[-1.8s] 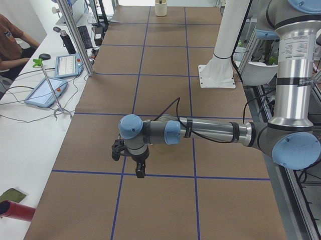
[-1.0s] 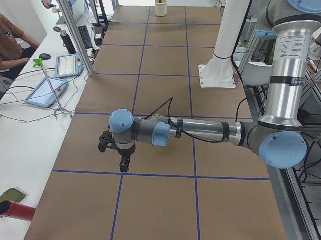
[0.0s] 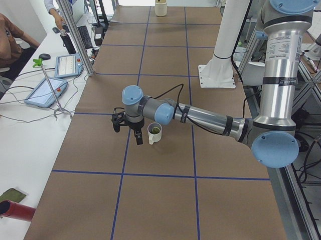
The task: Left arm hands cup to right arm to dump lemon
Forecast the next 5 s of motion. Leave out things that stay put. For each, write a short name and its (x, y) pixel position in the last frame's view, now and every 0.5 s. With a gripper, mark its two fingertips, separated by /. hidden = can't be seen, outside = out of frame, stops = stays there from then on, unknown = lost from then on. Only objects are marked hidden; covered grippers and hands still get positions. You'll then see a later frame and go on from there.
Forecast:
white cup: (154, 133) (154, 133) (154, 133) (154, 133) (154, 133) (154, 133) (154, 132) (154, 132) (154, 129) (149, 120) (136, 104)
robot's left gripper: (139, 144)/(137, 129) (153, 135)/(148, 123) (159, 137)/(152, 125) (160, 139)/(154, 128) (161, 139)/(155, 130) (160, 141)/(155, 132) (158, 139)/(155, 133) (157, 135)/(156, 134) (158, 129)/(158, 129) (152, 125)/(152, 125) (138, 110)/(137, 110)

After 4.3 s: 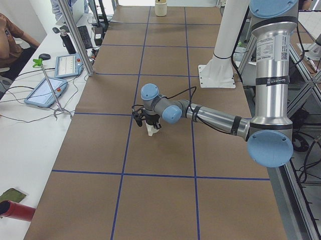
white cup: (152, 125) (140, 109) (128, 92) (123, 72) (125, 66) (127, 59) (128, 50) (128, 46) (136, 43) (140, 44) (144, 44)
robot's left gripper: (155, 127)/(155, 127) (142, 116)/(142, 116) (130, 92)/(130, 92) (126, 73)/(126, 72) (125, 65)/(125, 65) (130, 59)/(130, 59) (130, 49)/(130, 49) (130, 46)/(130, 46) (138, 43)/(137, 43) (142, 44)/(142, 44) (147, 45)/(146, 44)
robot's right gripper: (159, 4)/(158, 1) (157, 3)/(156, 0) (153, 5)/(151, 2) (146, 13)/(142, 9) (145, 29)/(139, 24) (145, 35)/(139, 31) (151, 42)/(143, 38) (156, 43)/(148, 40) stops

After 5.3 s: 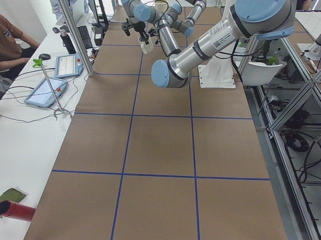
white cup: (146, 44) (148, 43) (149, 42) (150, 41) (150, 41) (150, 41) (150, 41) (150, 41) (147, 39) (142, 33) hidden
robot's left gripper: (148, 44)/(148, 44) (150, 43)/(150, 43) (152, 42)/(152, 42) (153, 42)/(153, 42) (153, 41)/(153, 41) (153, 41)/(153, 41) (154, 42)/(153, 40) (155, 43)/(151, 35) (153, 43)/(148, 35) stops
robot's right gripper: (156, 44)/(147, 41) (155, 45)/(147, 42) (155, 45)/(146, 42) (155, 45)/(146, 42) (155, 45)/(146, 42) (154, 45)/(147, 42) (154, 45)/(146, 42) (154, 45)/(147, 42) (151, 44)/(144, 41) (145, 38)/(139, 34) (142, 29)/(139, 24)

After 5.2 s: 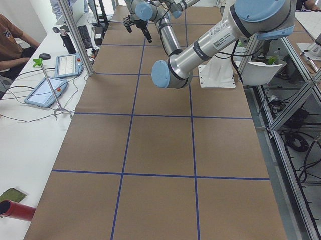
robot's right gripper: (141, 24)/(139, 20) (141, 11)/(140, 7) (146, 5)/outside (154, 1)/outside (157, 0)/outside outside outside/(158, 1) outside/(158, 0) outside outside outside

